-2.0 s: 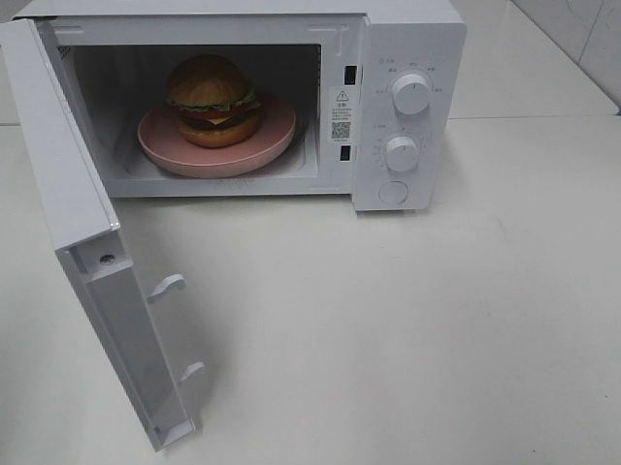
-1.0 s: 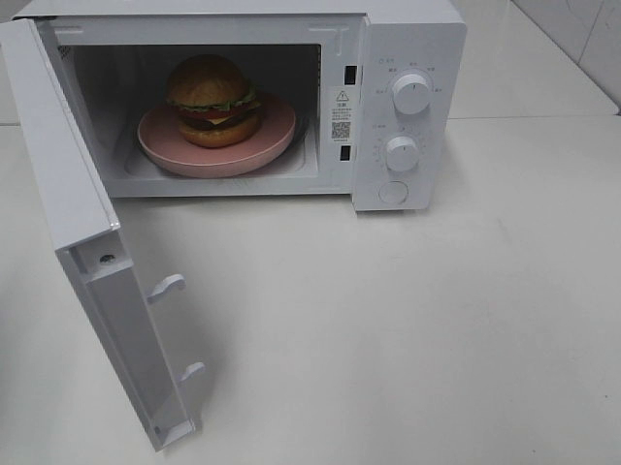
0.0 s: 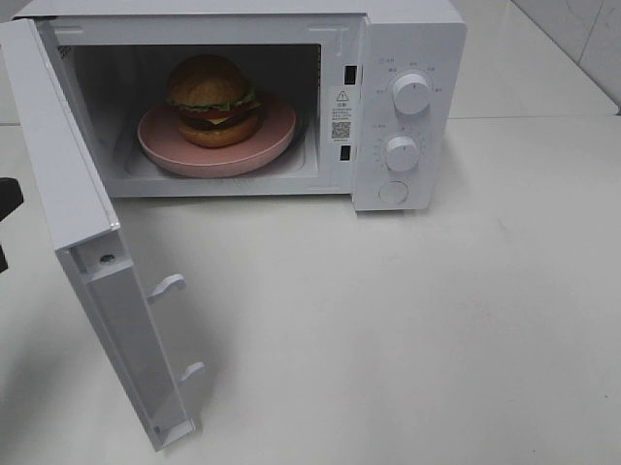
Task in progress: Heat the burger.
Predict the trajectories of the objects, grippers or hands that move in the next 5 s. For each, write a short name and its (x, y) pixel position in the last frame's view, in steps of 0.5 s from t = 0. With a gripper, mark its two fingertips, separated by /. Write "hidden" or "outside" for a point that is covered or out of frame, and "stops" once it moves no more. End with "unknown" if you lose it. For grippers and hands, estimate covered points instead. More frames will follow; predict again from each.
white microwave door: (89, 223) (133, 201) (175, 169) (193, 141) (198, 131) (198, 128) (199, 124) stops
left gripper: (16, 184)/(20, 198) (99, 181)/(103, 194) (171, 156)/(175, 169) (230, 124)/(234, 136) (263, 90)/(267, 102) (285, 74)/(289, 84) (319, 69)/(323, 79) (320, 69)/(324, 78) (311, 113)/(316, 120) (293, 189)/(305, 197) (228, 232)/(242, 243)

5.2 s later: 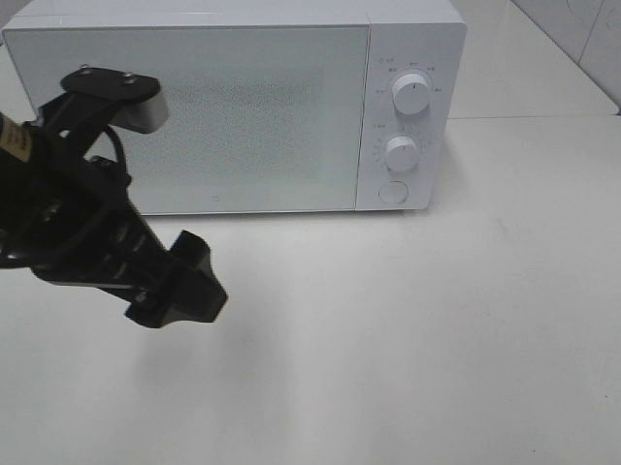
left gripper: (189, 239)/(204, 251) (21, 211)/(35, 218) outside outside outside outside outside outside outside outside outside

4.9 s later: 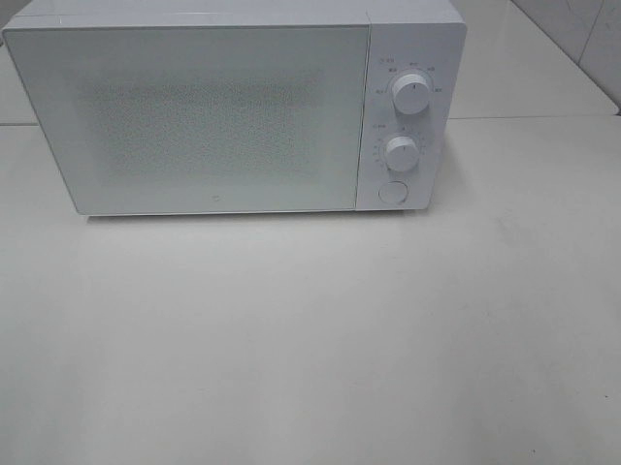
right gripper: outside outside outside (578, 124)/(619, 122) (516, 155)/(590, 149) (473, 172)/(560, 168) (442, 170)/(529, 168) (412, 164)/(498, 163) (382, 159)/(466, 159) (366, 148)/(446, 149) (356, 152)/(434, 152)

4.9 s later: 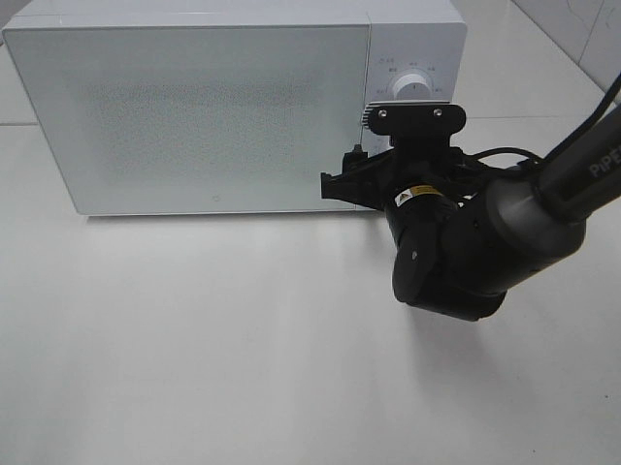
right gripper: (355, 152)/(434, 152) (359, 150)/(436, 150) (369, 151)/(438, 151) (362, 152)/(435, 152) (366, 151)/(429, 152) (376, 149)/(422, 152) (386, 145)/(416, 157) (395, 138)/(409, 166) (401, 136)/(400, 170) stops

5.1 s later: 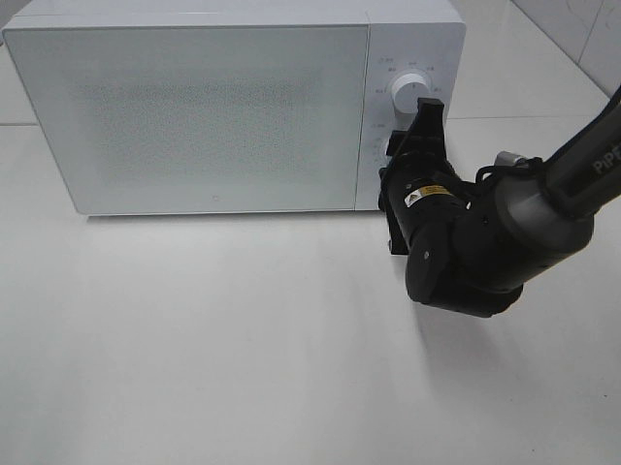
right gripper: (399, 136)/(400, 171) (393, 127)/(396, 196) (383, 143)/(399, 209) (369, 216)/(394, 171) (419, 247)/(414, 186) (572, 294)/(541, 203) outside outside outside outside outside

